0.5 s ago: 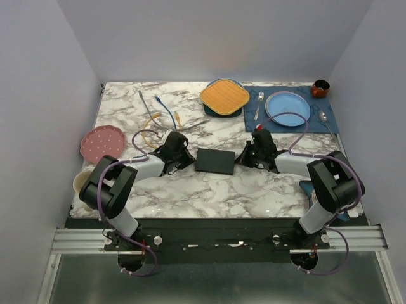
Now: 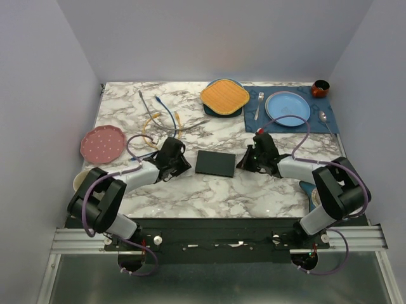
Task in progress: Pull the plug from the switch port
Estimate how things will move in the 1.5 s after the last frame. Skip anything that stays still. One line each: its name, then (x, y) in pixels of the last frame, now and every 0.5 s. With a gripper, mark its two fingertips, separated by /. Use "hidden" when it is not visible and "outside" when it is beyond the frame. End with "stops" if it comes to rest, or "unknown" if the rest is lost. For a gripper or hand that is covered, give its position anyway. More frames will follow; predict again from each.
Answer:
robot's left gripper: (185, 169)/(190, 166) (171, 168)/(188, 160) (167, 162)/(187, 157) (170, 162)/(190, 157)
robot's right gripper: (238, 166)/(238, 166) (240, 155)/(249, 156) (224, 149)/(244, 144) (229, 151)/(249, 145)

